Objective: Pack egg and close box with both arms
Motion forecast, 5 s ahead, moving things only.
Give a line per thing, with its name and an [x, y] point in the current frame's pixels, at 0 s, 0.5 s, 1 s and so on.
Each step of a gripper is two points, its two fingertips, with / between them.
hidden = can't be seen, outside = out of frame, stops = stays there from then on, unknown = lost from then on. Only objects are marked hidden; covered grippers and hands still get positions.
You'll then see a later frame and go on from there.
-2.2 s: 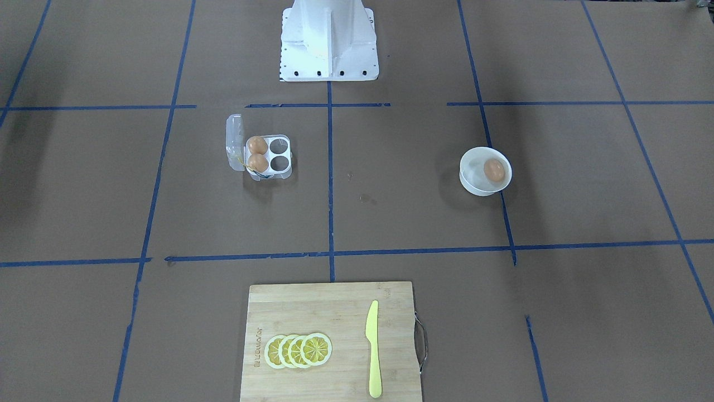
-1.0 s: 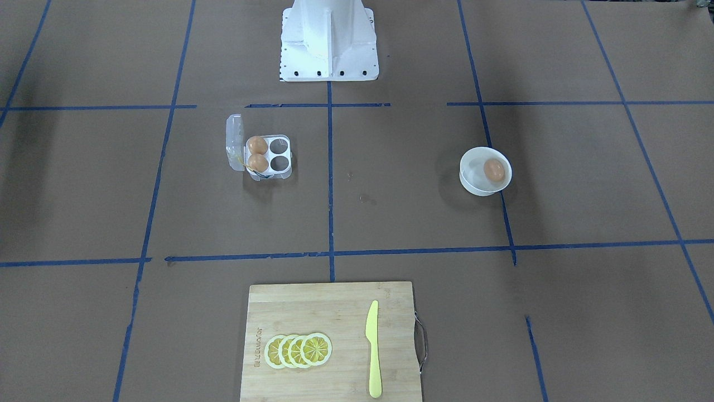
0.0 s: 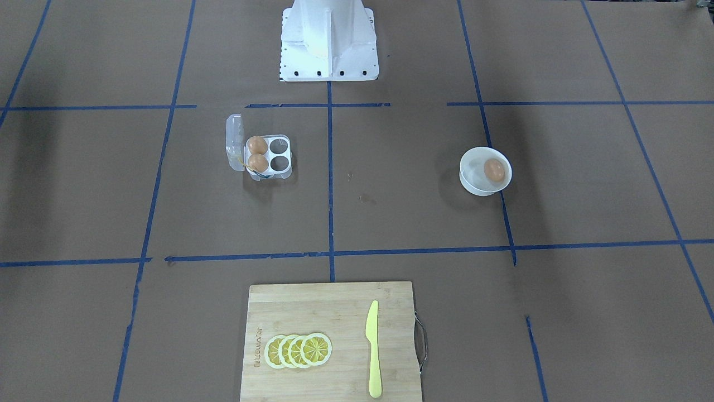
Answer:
robot's left gripper: outside outside/[711, 149] [675, 164]/[631, 148] [576, 158]/[541, 150] [535, 163]/[501, 159] [515, 169]/[483, 170] [506, 166]/[475, 167] [505, 168]/[474, 169] [501, 172]/[470, 174] stops

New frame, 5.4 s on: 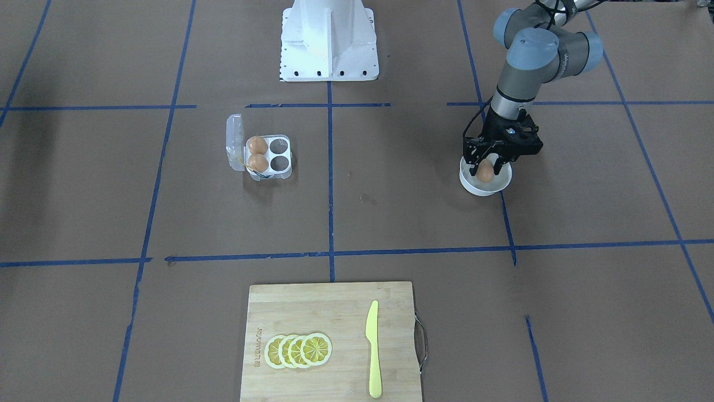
brown egg: [485, 171] [488, 169] [487, 167] [435, 165] [373, 152] [313, 138] [294, 137] [275, 136] [270, 136] stops
robot's left gripper: [496, 173]/[471, 174] [492, 173]/[474, 173] [498, 173]/[478, 170] [449, 173]/[428, 166] [377, 167]/[358, 152] [317, 149]/[301, 132] [288, 141]/[277, 125] [278, 145]/[269, 130] [271, 150]/[263, 135] stops

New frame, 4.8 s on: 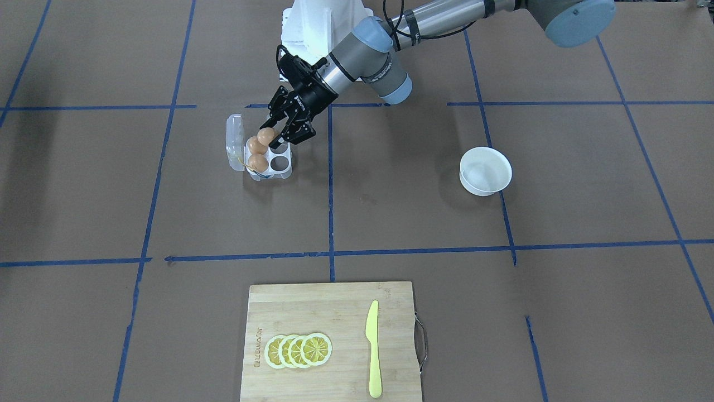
brown egg: [266, 136] [273, 142] [278, 145] stops
robot's left gripper: [270, 147]/[262, 132] [269, 145]/[262, 131] [270, 145]/[261, 128] [270, 145]/[260, 126] [274, 142]/[256, 111] [301, 156]/[279, 125] [342, 160]/[311, 130] [442, 188]/[399, 164] [529, 213]/[480, 195] [629, 214]/[580, 206] outside/[686, 184]

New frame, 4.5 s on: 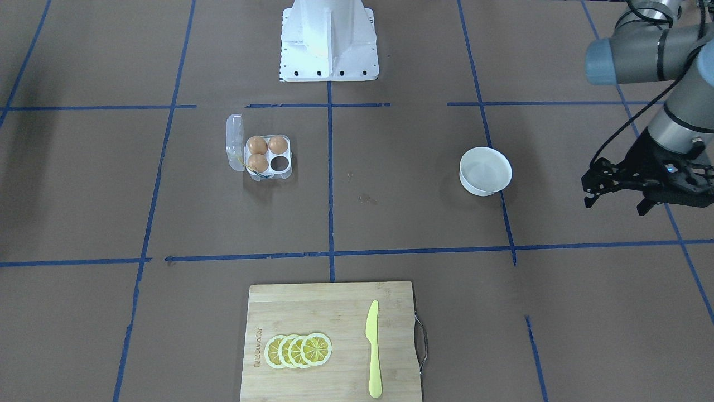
robot's left gripper: [637, 212]/[588, 205] outside/[694, 182] outside outside outside stops
robot's right gripper: outside outside outside outside outside [69, 145]/[26, 152] [185, 150]/[144, 152] [264, 140]/[225, 143] [282, 130]/[242, 134] [249, 144]/[206, 145] [158, 162]/[109, 167]

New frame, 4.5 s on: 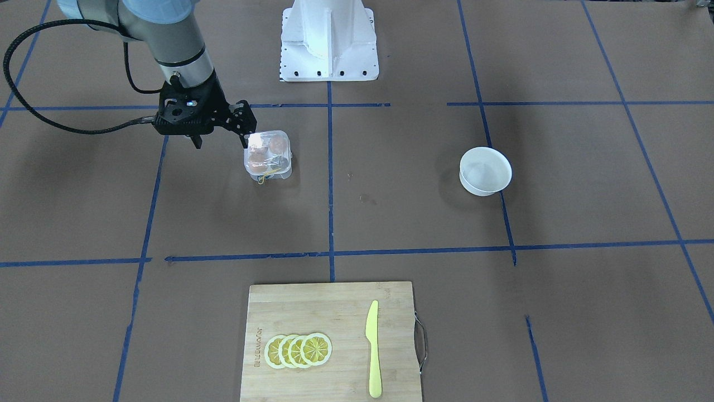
robot's right gripper: [245, 145]/[202, 146] [147, 163]/[97, 169] outside outside outside outside outside outside outside stops

